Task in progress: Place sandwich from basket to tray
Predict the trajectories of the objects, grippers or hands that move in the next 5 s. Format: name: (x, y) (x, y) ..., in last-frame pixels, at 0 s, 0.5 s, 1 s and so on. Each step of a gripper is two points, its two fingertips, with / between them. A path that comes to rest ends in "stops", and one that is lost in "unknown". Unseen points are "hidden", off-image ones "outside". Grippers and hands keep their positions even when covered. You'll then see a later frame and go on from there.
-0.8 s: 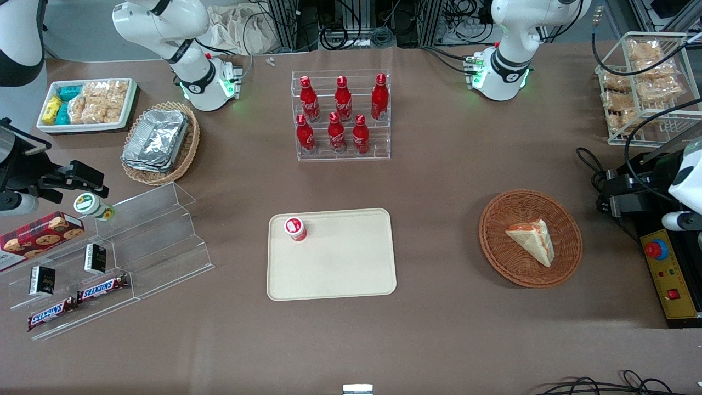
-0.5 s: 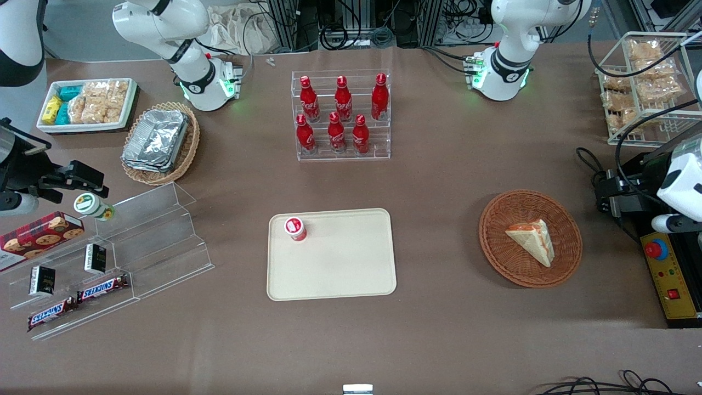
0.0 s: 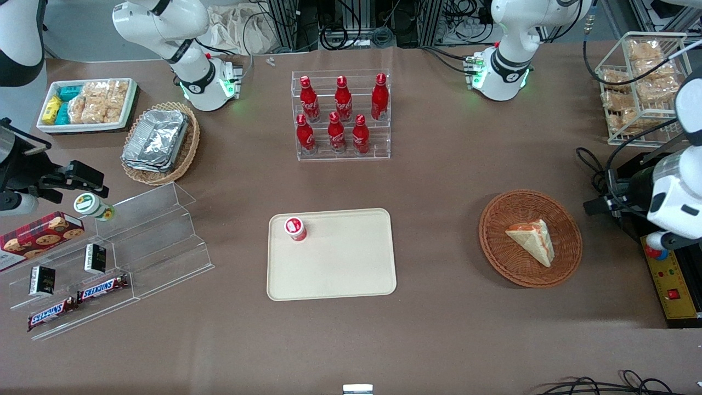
triangular sandwich: (532, 240) (532, 240) (532, 240) (532, 240) (532, 240) (532, 240) (534, 238) (537, 235) (539, 227) (478, 211) (415, 227)
gripper: (586, 212)/(625, 199) (570, 232)/(600, 211) (560, 242)/(585, 219) (546, 247)/(568, 225) (536, 240)/(556, 219) (533, 240)/(551, 220) (533, 237)/(543, 226) (539, 231)/(543, 227) (543, 223)/(549, 218) (487, 202)/(492, 200) (396, 211)/(402, 209)

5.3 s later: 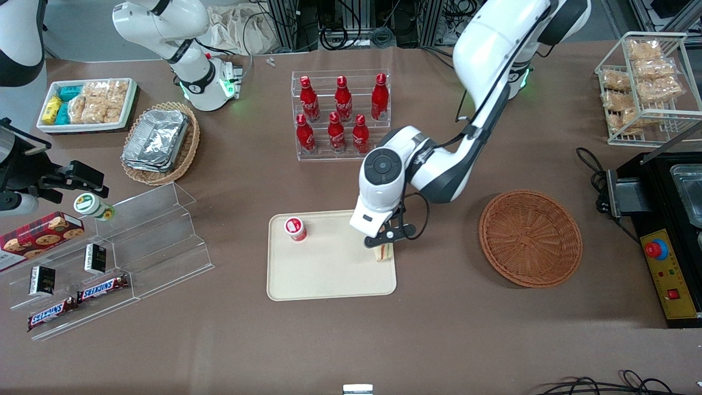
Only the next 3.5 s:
gripper: (378, 226)/(383, 224) (376, 234)/(381, 233) (368, 238)/(390, 234) (388, 238)/(421, 229) (474, 218)/(513, 210) (558, 181)/(600, 176) (572, 181)/(613, 177) (579, 181)/(620, 177)

